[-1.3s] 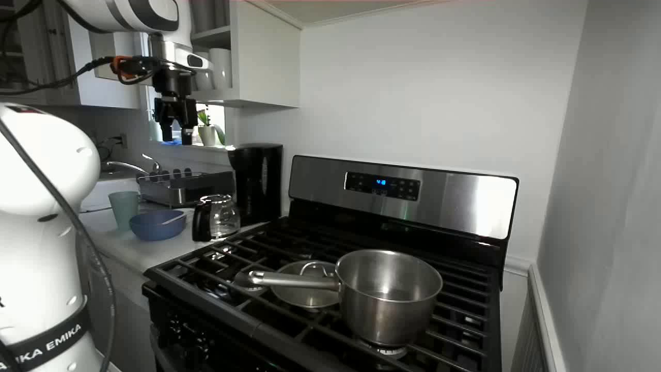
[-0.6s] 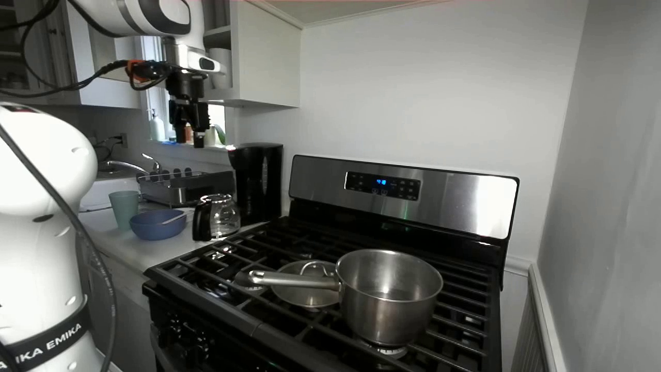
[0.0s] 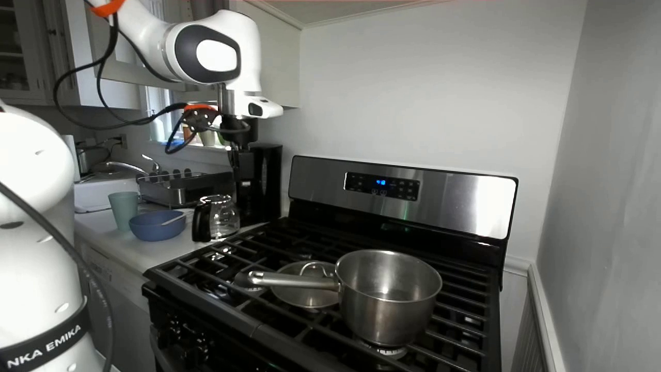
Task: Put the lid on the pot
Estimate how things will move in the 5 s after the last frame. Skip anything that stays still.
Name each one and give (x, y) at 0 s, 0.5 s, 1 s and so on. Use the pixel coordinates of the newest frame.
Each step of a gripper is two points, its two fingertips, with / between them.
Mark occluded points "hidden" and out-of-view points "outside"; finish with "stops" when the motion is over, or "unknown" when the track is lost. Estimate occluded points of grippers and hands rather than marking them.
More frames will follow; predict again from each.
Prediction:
steel pot lid: (308, 283) (308, 283) (308, 283) (308, 283) (308, 283) (308, 282) (307, 281) (304, 263) (306, 221) (340, 209) (360, 226)
gripper: (246, 194)/(239, 182) (291, 212)/(287, 196) (303, 235)/(298, 218) (304, 238)/(298, 221) (310, 253)/(303, 237) (318, 267)/(313, 254) (317, 271)/(316, 267) (311, 254)/(310, 251) (312, 212)/(312, 209) (344, 196)/(346, 193) (373, 206)/(375, 203)

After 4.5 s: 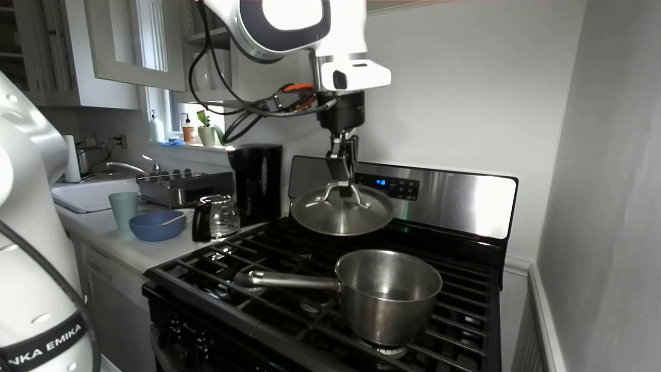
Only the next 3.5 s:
steel pot lid: (342, 209) (361, 227) (377, 247) (384, 266) (387, 271) stops
gripper: (347, 196)/(348, 193) (374, 208)/(376, 205) (381, 238)/(384, 235) (389, 255)/(393, 253) (388, 259)/(399, 254) (376, 244)/(396, 231) (326, 215)/(338, 204) (280, 201)/(284, 195)

